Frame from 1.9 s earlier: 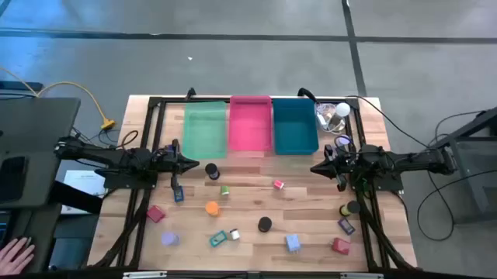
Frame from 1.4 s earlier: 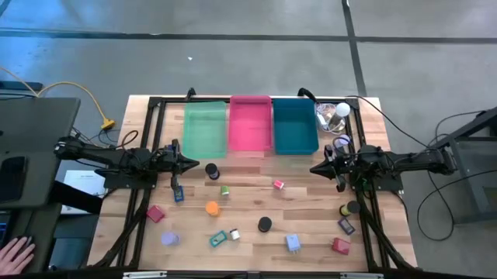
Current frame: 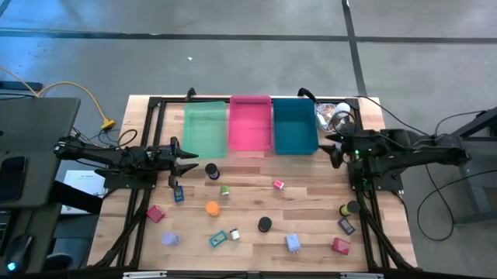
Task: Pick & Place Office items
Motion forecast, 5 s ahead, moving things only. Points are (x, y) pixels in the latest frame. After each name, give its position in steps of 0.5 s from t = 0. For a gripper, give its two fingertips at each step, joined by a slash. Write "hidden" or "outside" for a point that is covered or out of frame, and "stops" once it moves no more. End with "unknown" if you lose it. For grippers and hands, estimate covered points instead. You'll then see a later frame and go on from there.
robot's right gripper: (318, 146)/(325, 138) (338, 136)/(352, 132) (340, 135)/(354, 133) (337, 137)/(351, 135) (339, 137)/(352, 135) (337, 142)/(350, 139) (337, 141)/(348, 138) (337, 143)/(345, 141) (339, 144)/(347, 142) (340, 144)/(348, 142) (329, 134)/(337, 130)

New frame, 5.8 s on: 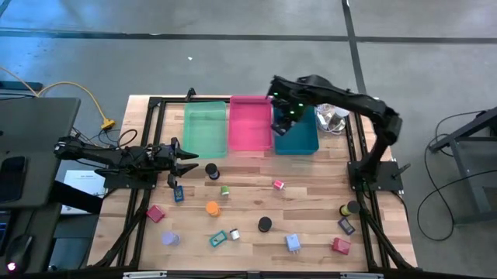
robot's right gripper: (279, 127)/(284, 121) (263, 134)/(267, 127) (259, 137)/(263, 130) (253, 131)/(256, 124) (259, 128)/(263, 119) (282, 159)/(286, 149) (286, 179)/(289, 168) (282, 190)/(284, 180) (277, 190)/(279, 180) stops

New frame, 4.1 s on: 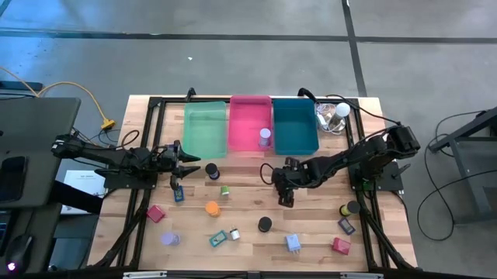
small pink and white eraser: hidden hidden hidden hidden (279, 184) (276, 184) (279, 181) (285, 161) (288, 124) hidden hidden
robot's right gripper: (277, 190)/(278, 180) (278, 187)/(281, 178) (277, 188)/(281, 179) (277, 189)/(280, 180) (277, 188)/(280, 179) (274, 186)/(276, 180) (276, 185)/(277, 180) (284, 166)/(286, 161) (284, 123)/(287, 117) (277, 116)/(280, 111) (279, 119)/(283, 115)

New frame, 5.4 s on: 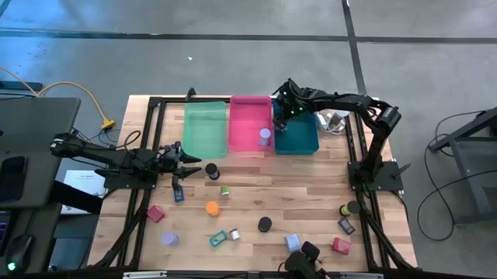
robot's right gripper: (277, 118)/(283, 112) (277, 109)/(285, 99) (295, 160)/(298, 151) (313, 208)/(322, 201) (331, 239)/(345, 236) (330, 242)/(345, 241) (338, 236)/(354, 233) (342, 232)/(356, 227) (342, 231)/(355, 225) stops

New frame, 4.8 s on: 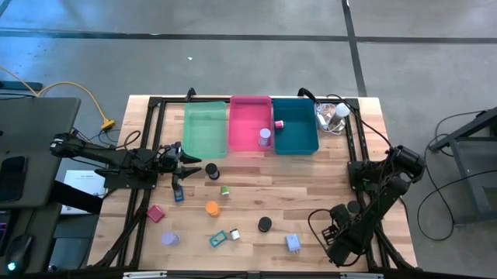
robot's right gripper: (340, 228)/(354, 223) (338, 227)/(351, 221) (337, 231)/(350, 225) (338, 234)/(351, 229) (341, 234)/(354, 229) (343, 233)/(356, 227) (342, 235)/(354, 229) (339, 242)/(351, 235) (333, 245)/(344, 237) (327, 245)/(338, 237) (314, 244)/(323, 234)

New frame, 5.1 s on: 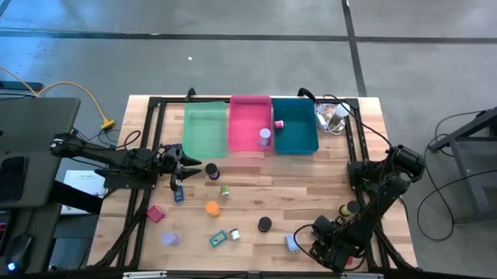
robot's left gripper: (201, 165)/(201, 172) (201, 165)/(201, 172) (201, 165)/(201, 172) (201, 165)/(201, 172) (201, 165)/(201, 172) (198, 162)/(196, 170) (195, 167)/(192, 176) (204, 171)/(202, 180) (204, 172)/(202, 185) (217, 172)/(216, 185) (221, 171)/(220, 184)
robot's right gripper: (314, 244)/(323, 234) (314, 243)/(322, 232) (313, 240)/(321, 228) (313, 240)/(321, 230) (315, 235)/(318, 230) (301, 222)/(304, 217) (246, 199)/(246, 192) (231, 191)/(231, 184) (226, 187)/(226, 179) (224, 183)/(223, 176) (224, 179)/(223, 172)

